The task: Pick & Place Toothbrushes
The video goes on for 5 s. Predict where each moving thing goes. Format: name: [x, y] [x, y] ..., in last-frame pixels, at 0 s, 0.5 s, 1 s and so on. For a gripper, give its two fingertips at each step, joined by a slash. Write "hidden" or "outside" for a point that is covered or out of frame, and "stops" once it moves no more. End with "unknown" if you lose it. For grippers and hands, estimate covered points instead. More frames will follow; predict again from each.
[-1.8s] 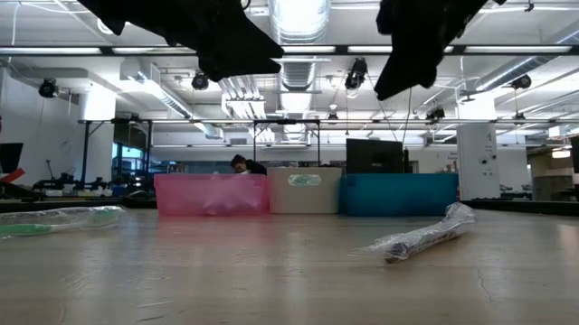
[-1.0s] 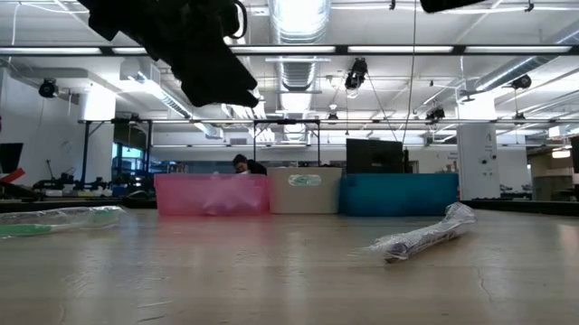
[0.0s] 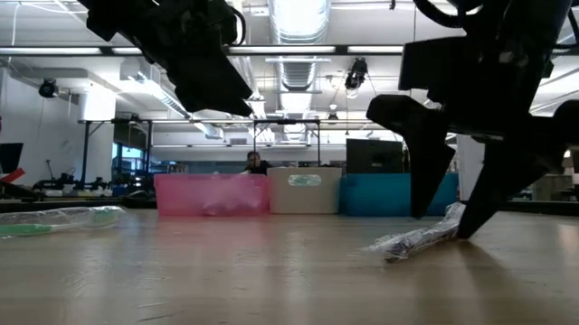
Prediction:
wrapped purple toothbrush: [425, 235] [427, 230] [378, 176] [275, 71] [259, 59] [244, 46] [242, 45] [254, 69] [239, 121] [223, 157] [225, 180]
robot's left gripper: [248, 112]/[249, 94] [245, 115]/[250, 92] [226, 105]/[239, 65] [232, 70]/[238, 21] [239, 64]/[243, 15] [241, 51]/[242, 28] [248, 43]/[248, 37] [267, 81]/[267, 77] [241, 138]/[242, 136] [212, 177]/[214, 176] [211, 186]/[223, 180]
robot's right gripper: [462, 237]/[421, 220] [471, 244]/[467, 243] [406, 173]/[406, 173] [316, 60]/[316, 60] [292, 43]/[292, 43] [278, 42]/[278, 42] [285, 34]/[285, 32] [345, 43]/[346, 25] [410, 75]/[418, 67] [424, 92]/[432, 86] [423, 95]/[432, 87]

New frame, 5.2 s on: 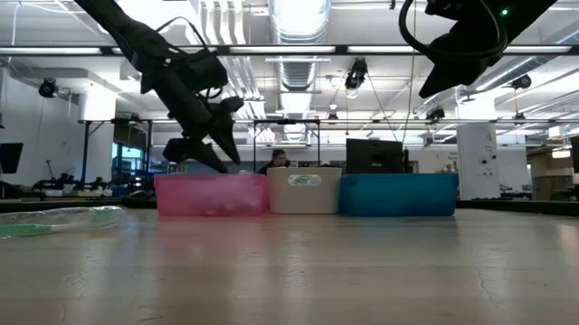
wrapped green toothbrush: [51, 222] [51, 222] [51, 222] [50, 222] [49, 221] [46, 221] [70, 219] [137, 165] [236, 54] [295, 14] [326, 11]
robot's left gripper: [224, 175]/[237, 165] [194, 171]/[205, 162] [113, 162]/[119, 153] [71, 196]/[77, 192] [64, 219]/[71, 215] [58, 235]/[65, 234] [89, 226]/[89, 226] [183, 156]/[183, 156] [262, 1]/[262, 1] outside outside
robot's right gripper: [422, 95]/[433, 87] [424, 96]/[433, 89] [422, 97]/[432, 89] [426, 104]/[436, 95] [425, 104]/[436, 95] [426, 104]/[435, 95] [426, 104]/[436, 95] [399, 92]/[409, 89] [360, 42]/[364, 55] outside outside/[342, 0]

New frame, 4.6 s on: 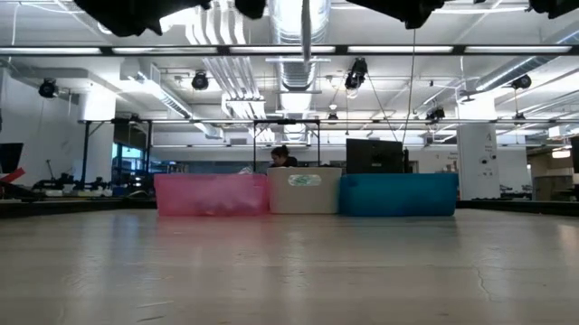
wrapped green toothbrush: [306, 9] [331, 11] [351, 14] [353, 19] [339, 45] [322, 76] [305, 130] [302, 165] [301, 170] stops
robot's left gripper: outside outside outside outside [283, 14]/outside [254, 15]/outside [251, 15]/outside [251, 18]/outside [251, 18]/outside [250, 23]/[240, 1] [250, 27]/[239, 5]
robot's right gripper: outside outside outside [343, 7]/[344, 7] [329, 58]/[330, 58] [324, 85]/[325, 85] [307, 137]/[308, 137] [308, 171]/[310, 172] [309, 161]/[318, 165] [326, 90]/[333, 99] [353, 28]/[353, 35]

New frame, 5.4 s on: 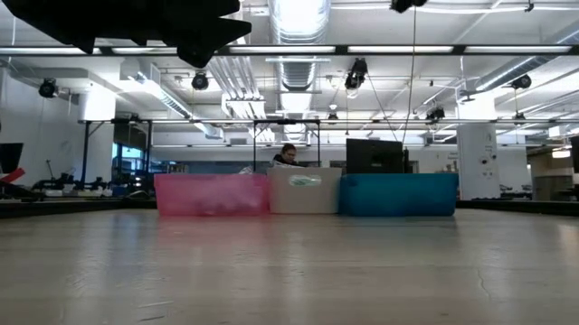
wrapped green toothbrush: hidden hidden hidden hidden hidden hidden [528, 202] [386, 133] [344, 125] [320, 119] [308, 149]
robot's left gripper: [250, 28]/[239, 6] [250, 28]/[239, 6] [250, 28]/[239, 6] [250, 28]/[239, 7] [250, 29]/[239, 7] [248, 35]/[237, 14] [246, 41]/[235, 21] [247, 43]/[238, 20] [230, 79]/[230, 68] [202, 69]/[197, 60] [172, 66]/[166, 54]
robot's right gripper: [402, 6]/[398, 11] [543, 61]/[529, 64] outside outside outside outside [545, 209]/[543, 209] [385, 137]/[384, 136] [350, 123]/[350, 122] [326, 119]/[325, 118] [313, 145]/[313, 145]

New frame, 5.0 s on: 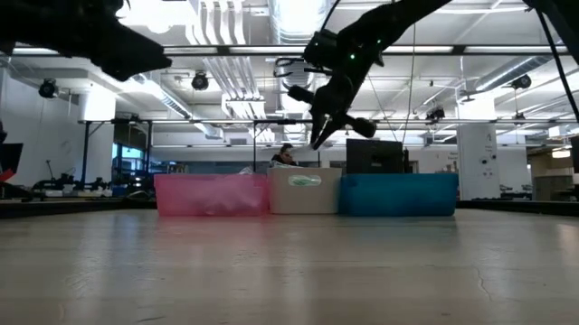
wrapped green toothbrush: [308, 149] [304, 166] stops
robot's left gripper: [172, 66]/[166, 54] [149, 83]/[140, 68] [145, 91]/[136, 77] [148, 110]/[134, 95] [142, 101]/[125, 90] stops
robot's right gripper: [313, 145]/[313, 145] [308, 163]/[307, 162] [305, 152]/[295, 144] [297, 83]/[290, 80] [298, 75]/[298, 76] [323, 120]/[323, 120] [353, 114]/[353, 114] [393, 121]/[393, 121] [416, 91]/[416, 91] [444, 70]/[444, 70] [458, 55]/[458, 55]

